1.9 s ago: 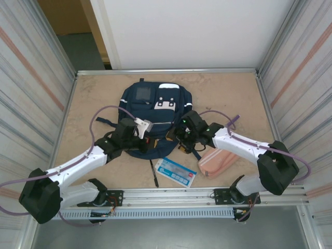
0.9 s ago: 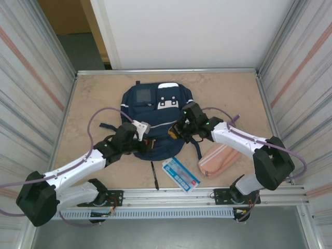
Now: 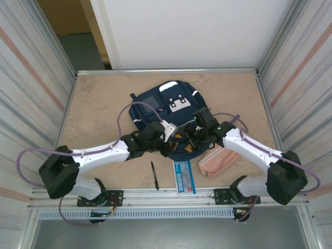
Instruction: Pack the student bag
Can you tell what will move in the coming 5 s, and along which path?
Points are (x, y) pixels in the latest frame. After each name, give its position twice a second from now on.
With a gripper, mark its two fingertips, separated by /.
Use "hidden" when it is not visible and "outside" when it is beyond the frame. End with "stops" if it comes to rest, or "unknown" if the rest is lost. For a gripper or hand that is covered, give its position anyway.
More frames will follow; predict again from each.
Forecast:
left gripper: (178, 143)/(177, 145) (163, 141)/(162, 144) (168, 140)/(167, 143) (178, 140)/(178, 143) (184, 141)/(184, 144) (185, 140)/(185, 143) (177, 139)/(177, 141) (172, 139)/(172, 142) (168, 140)/(168, 143) (163, 140)/(163, 143) (157, 140)/(158, 143)
right gripper: (175, 136)/(186, 148) (180, 136)/(184, 142) (181, 135)/(182, 137) (180, 133)/(182, 136) (180, 133)/(181, 136) (178, 133)/(180, 135) (174, 133)/(176, 136) (173, 134)/(175, 137) (173, 135)/(174, 138) (171, 136)/(173, 139) (169, 137)/(171, 139)

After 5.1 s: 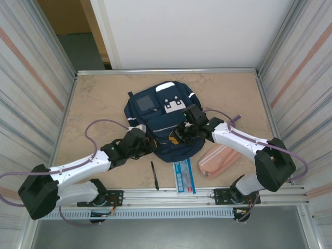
navy blue backpack: (165, 119) (162, 119) (159, 118) (160, 118) (161, 116) (163, 113) (161, 114) (160, 117) (159, 117) (157, 116) (156, 114)
pink pencil case: (219, 158) (219, 158) (219, 158) (219, 158) (219, 158) (219, 159) (217, 157) (212, 150) (206, 132) (208, 128) (205, 129)
left gripper: (156, 140)/(157, 143) (143, 134)/(145, 137) (136, 127)/(137, 129) (139, 125)/(141, 127) (144, 122)/(146, 125) (149, 119)/(151, 122) (149, 116)/(150, 119) (146, 118)/(148, 121) (159, 123)/(159, 126) (166, 133)/(165, 135) (170, 131)/(168, 134)
right gripper: (169, 137)/(171, 140) (168, 136)/(170, 138) (167, 135)/(170, 139) (173, 140)/(179, 147) (189, 145)/(198, 155) (204, 150)/(217, 164) (214, 157)/(224, 167) (213, 155)/(216, 159) (210, 138)/(213, 142) (211, 135)/(214, 139) (209, 136)/(211, 140)

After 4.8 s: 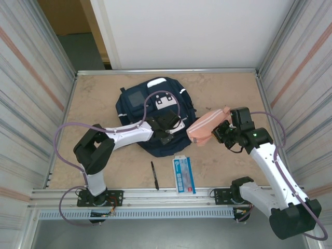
navy blue backpack: (156, 115) (155, 112) (157, 112) (156, 113) (155, 113) (154, 111) (154, 113) (153, 115) (152, 114) (148, 111) (146, 110)
pink pencil case: (209, 126) (200, 135) (176, 123) hidden hidden hidden (153, 103) (152, 103) (151, 103) hidden hidden
left gripper: (170, 139)/(168, 141) (169, 121)/(167, 123) (163, 109)/(162, 111) (158, 103)/(157, 106) (153, 98)/(152, 101) (153, 99)/(152, 101) (153, 101)/(152, 103) (153, 102)/(152, 104) (153, 101)/(151, 104) (159, 111)/(157, 114) (167, 139)/(166, 143)
right gripper: (212, 133)/(214, 136) (204, 141)/(207, 145) (179, 127)/(182, 130) (167, 118)/(169, 121) (155, 109)/(156, 113) (157, 106)/(158, 111) (158, 106)/(159, 112) (157, 108)/(158, 114) (162, 116)/(163, 122) (180, 153)/(182, 159) (180, 170)/(182, 176)

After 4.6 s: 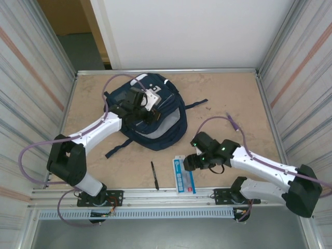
blue and white stationery packet: (184, 175) (184, 175) (185, 175) (186, 173) (187, 168) (188, 163) (195, 148) (195, 146) (194, 148) (191, 139) (194, 140)
left gripper: (160, 114)/(159, 117) (169, 146)/(168, 149) (177, 160)/(177, 163) (182, 168)/(181, 171) (181, 166)/(181, 169) (181, 164)/(180, 167) (166, 132)/(165, 135) (167, 124)/(165, 126) (168, 115)/(165, 117) (170, 114)/(167, 116) (169, 123)/(167, 125)
right gripper: (184, 162)/(186, 168) (179, 172)/(182, 178) (183, 174)/(191, 178) (186, 172)/(196, 176) (188, 167)/(193, 170) (189, 161)/(190, 164) (196, 147)/(197, 150) (197, 146)/(198, 149) (194, 147)/(195, 150) (192, 139)/(193, 142) (194, 139)/(195, 143)

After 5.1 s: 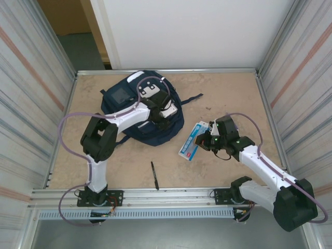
navy blue backpack: (144, 107) (144, 105) (150, 109) (158, 115) (158, 116) (158, 114) (158, 112) (146, 106) (147, 107) (148, 107) (158, 120)
blue and white stationery packet: (195, 141) (195, 142) (183, 133) (170, 122) hidden (159, 113) hidden hidden hidden hidden hidden
left gripper: (169, 125)/(167, 127) (169, 122)/(167, 124) (166, 108)/(164, 110) (164, 100)/(162, 102) (165, 100)/(163, 102) (162, 95)/(160, 98) (169, 108)/(168, 111) (141, 113)/(141, 116) (145, 118)/(145, 120) (150, 122)/(150, 125) (170, 141)/(170, 144)
right gripper: (195, 140)/(196, 143) (195, 141)/(196, 144) (184, 132)/(185, 136) (169, 120)/(170, 124) (161, 117)/(162, 120) (168, 112)/(174, 123) (182, 128)/(186, 133) (187, 133)/(188, 137) (182, 131)/(183, 136) (177, 130)/(177, 135) (181, 126)/(181, 130)

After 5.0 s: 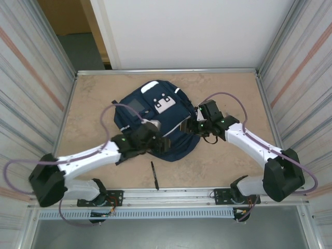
navy blue backpack: (158, 120) (158, 120) (156, 121) (153, 122) (148, 123) (148, 124) (150, 125) (150, 125) (149, 123) (147, 122) (155, 116)
left gripper: (170, 141)/(170, 144) (139, 124)/(140, 127) (138, 127)/(139, 130) (138, 131)/(139, 134) (139, 135)/(140, 138) (140, 137)/(142, 140) (140, 137)/(141, 140) (139, 137)/(140, 140) (137, 136)/(138, 139) (134, 134)/(136, 137) (132, 110)/(133, 113)
right gripper: (181, 126)/(181, 130) (174, 129)/(175, 133) (172, 129)/(172, 132) (167, 130)/(168, 133) (156, 137)/(157, 141) (145, 145)/(146, 150) (138, 148)/(140, 152) (136, 147)/(138, 149) (155, 143)/(156, 146) (178, 139)/(179, 142) (170, 137)/(170, 140)

